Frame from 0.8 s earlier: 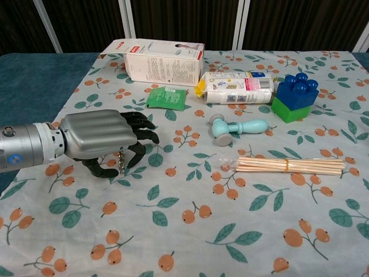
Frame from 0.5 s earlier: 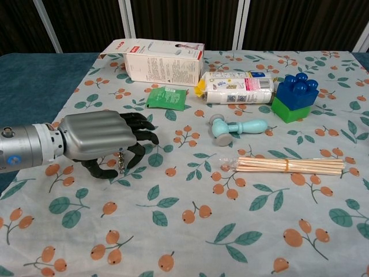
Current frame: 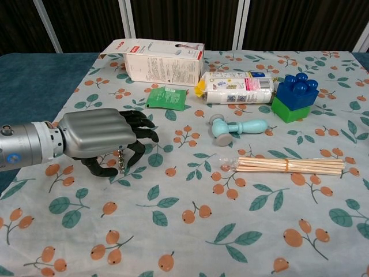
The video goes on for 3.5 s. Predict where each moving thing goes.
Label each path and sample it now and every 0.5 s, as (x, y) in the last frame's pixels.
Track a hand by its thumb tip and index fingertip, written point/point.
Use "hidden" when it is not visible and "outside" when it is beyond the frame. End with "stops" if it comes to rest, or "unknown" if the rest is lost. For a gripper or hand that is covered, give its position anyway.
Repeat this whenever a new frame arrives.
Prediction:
small shiny metal clip: (121, 160) (121, 162) (122, 164) (122, 164) (122, 161) (121, 148) (118, 112) (116, 84)
robot hand: (116, 171)/(129, 165) (118, 172)/(128, 168) (120, 172)/(127, 168) (121, 171)/(127, 168) (120, 169)/(126, 166) (120, 158)/(125, 154) (117, 122)/(123, 118) (115, 93)/(121, 88)

